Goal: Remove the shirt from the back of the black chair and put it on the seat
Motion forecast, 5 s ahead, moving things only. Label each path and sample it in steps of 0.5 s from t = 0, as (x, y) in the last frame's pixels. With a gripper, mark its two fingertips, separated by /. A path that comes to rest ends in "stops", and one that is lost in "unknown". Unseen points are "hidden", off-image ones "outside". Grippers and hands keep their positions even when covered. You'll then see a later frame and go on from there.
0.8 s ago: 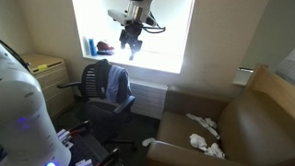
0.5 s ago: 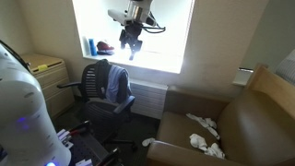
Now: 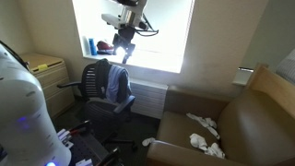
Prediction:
black robot gripper: (114, 53)/(124, 63) (96, 64)/(108, 68) (81, 74)/(97, 73) (77, 74)/(91, 70) (75, 71)/(88, 68) (74, 68)/(85, 66) (80, 64)/(91, 62) (85, 62)/(96, 60) (89, 68)/(100, 67) (93, 71)/(102, 69) (96, 73)/(103, 71)

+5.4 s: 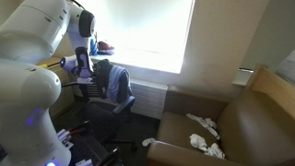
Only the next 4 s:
dark shirt: (103, 77) (108, 77) (108, 75) (101, 70) (90, 56) (79, 43) (77, 46) (96, 70) (104, 100)
black robot gripper: (99, 75)/(104, 72) (101, 74)/(102, 74) (96, 69)/(97, 68) (91, 56)/(93, 55) outside outside outside (85, 37)/(88, 37) (92, 51)/(96, 49)

